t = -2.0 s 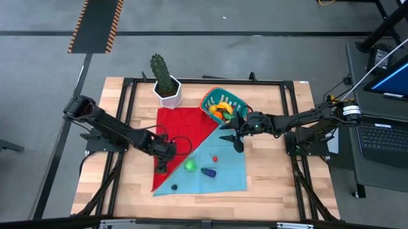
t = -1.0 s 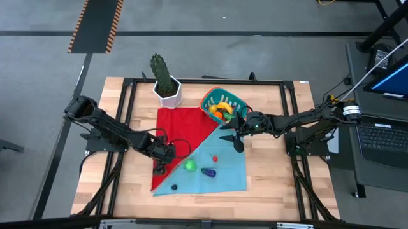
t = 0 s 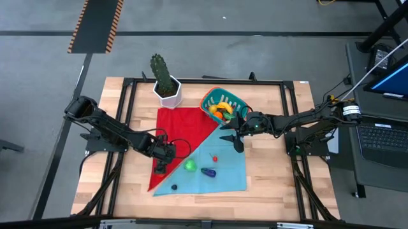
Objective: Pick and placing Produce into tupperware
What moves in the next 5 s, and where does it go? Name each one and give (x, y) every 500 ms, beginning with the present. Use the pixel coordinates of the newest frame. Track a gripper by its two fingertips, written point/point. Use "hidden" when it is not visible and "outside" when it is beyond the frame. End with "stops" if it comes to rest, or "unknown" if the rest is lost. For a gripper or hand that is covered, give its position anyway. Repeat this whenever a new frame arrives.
small pink toy produce: hidden hidden hidden hidden hidden hidden (175, 154) (177, 150) (184, 138) (198, 126) (212, 115)
robot's left gripper: (170, 155)/(169, 161) (170, 156)/(170, 160) (170, 156)/(170, 160) (170, 158)/(170, 159) (168, 157)/(168, 157) (169, 153)/(169, 153) (174, 154)/(174, 154) (176, 150)/(176, 151) (181, 139)/(181, 139) (196, 125)/(196, 125) (213, 116)/(213, 116)
robot's right gripper: (220, 138)/(220, 129) (220, 138)/(220, 129) (220, 138)/(220, 129) (220, 138)/(220, 129) (220, 138)/(220, 129) (220, 138)/(220, 129) (220, 138)/(220, 129) (220, 137)/(219, 129) (219, 130)/(219, 121) (235, 117)/(237, 110) (237, 116)/(239, 108)

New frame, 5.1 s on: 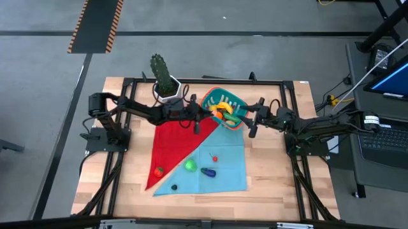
small pink toy produce: (214, 113) (215, 108) (217, 106) (221, 109) (223, 110) (227, 111) (233, 113) (237, 114) stops
robot's left gripper: (213, 113)/(213, 113) (215, 108)/(215, 109) (217, 106)/(217, 106) (221, 108)/(221, 109) (222, 109)/(222, 110) (222, 107)/(223, 112) (225, 111)/(225, 117) (216, 133)/(215, 137) (197, 140)/(197, 143) (184, 147)/(183, 148) (182, 148)/(182, 148)
robot's right gripper: (237, 116)/(240, 107) (237, 116)/(240, 108) (237, 116)/(239, 108) (237, 116)/(239, 108) (237, 117)/(239, 109) (237, 117)/(239, 109) (237, 117)/(239, 109) (237, 117)/(239, 110) (230, 124)/(231, 116) (225, 144)/(225, 135) (218, 156)/(218, 147)

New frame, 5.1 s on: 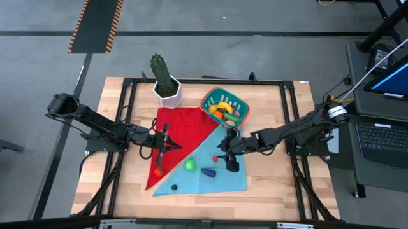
red toy cherry: (215, 158) (215, 158) (215, 158) (215, 158) (215, 158) (215, 158) (213, 157) (212, 150) (218, 139) (226, 135) (230, 131)
robot's left gripper: (182, 148)/(182, 148) (182, 148)/(182, 149) (182, 147)/(181, 149) (182, 147)/(181, 150) (181, 148)/(181, 150) (181, 148)/(181, 149) (181, 148)/(181, 149) (182, 147)/(181, 150) (183, 142)/(182, 145) (183, 140)/(183, 142) (184, 136)/(184, 137)
robot's right gripper: (218, 157)/(218, 148) (218, 160)/(218, 151) (216, 163)/(216, 154) (214, 163)/(214, 155) (213, 164)/(214, 155) (214, 162)/(214, 157) (213, 161)/(213, 157) (212, 153)/(212, 149) (218, 138)/(219, 133) (224, 136)/(225, 131) (230, 135)/(230, 131)

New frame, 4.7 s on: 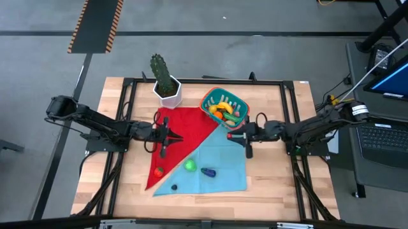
red toy cherry: (229, 135) (230, 127) (232, 119) (229, 111) (229, 106) (226, 105) hidden hidden hidden (222, 111) (222, 111)
robot's left gripper: (183, 138)/(183, 140) (184, 135)/(184, 135) stops
robot's right gripper: (228, 138)/(228, 134) (230, 128)/(231, 124) (231, 121)/(232, 117) (227, 113)/(229, 110) (227, 108)/(229, 104) (224, 108)/(226, 104) (222, 108)/(224, 105) (222, 109)/(224, 104) (222, 108)/(224, 103) (226, 111)/(229, 105) (228, 131)/(229, 124)

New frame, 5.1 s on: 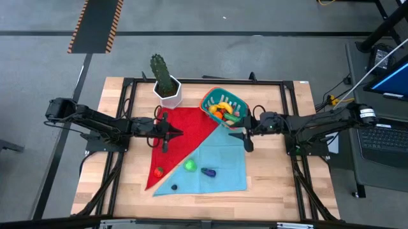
robot's left gripper: (184, 133)/(184, 134) (184, 132)/(184, 140) (181, 133)/(182, 141) (169, 148)/(169, 159) (164, 164)/(166, 174) (154, 176)/(160, 184) (154, 178)/(161, 185) (156, 172)/(163, 179) stops
robot's right gripper: (229, 134)/(229, 127) (228, 138)/(228, 130) (228, 138)/(228, 130) (229, 145)/(229, 137) (232, 155)/(231, 148) (235, 163)/(233, 155) (233, 166)/(231, 159) stops

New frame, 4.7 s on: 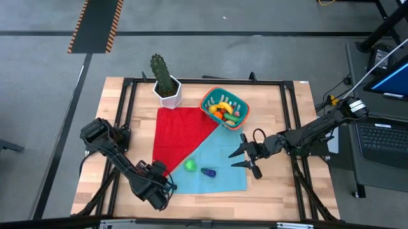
red toy strawberry: hidden hidden hidden hidden hidden hidden (171, 168) (180, 173) (197, 173) (205, 165) (209, 146)
robot's left gripper: (155, 170)/(162, 176) (155, 170)/(163, 176) (156, 168)/(163, 174) (156, 168)/(163, 174) (157, 168)/(163, 173) (158, 168)/(163, 173) (170, 163)/(174, 170) (180, 169)/(183, 177) (198, 171)/(199, 179) (207, 161)/(207, 169) (211, 143)/(212, 151)
robot's right gripper: (231, 166)/(229, 158) (231, 166)/(229, 158) (231, 166)/(229, 158) (231, 166)/(229, 158) (231, 166)/(229, 158) (232, 166)/(229, 158) (232, 165)/(230, 157) (241, 171)/(237, 163) (251, 183)/(246, 175) (253, 185)/(248, 177) (241, 153)/(241, 145)

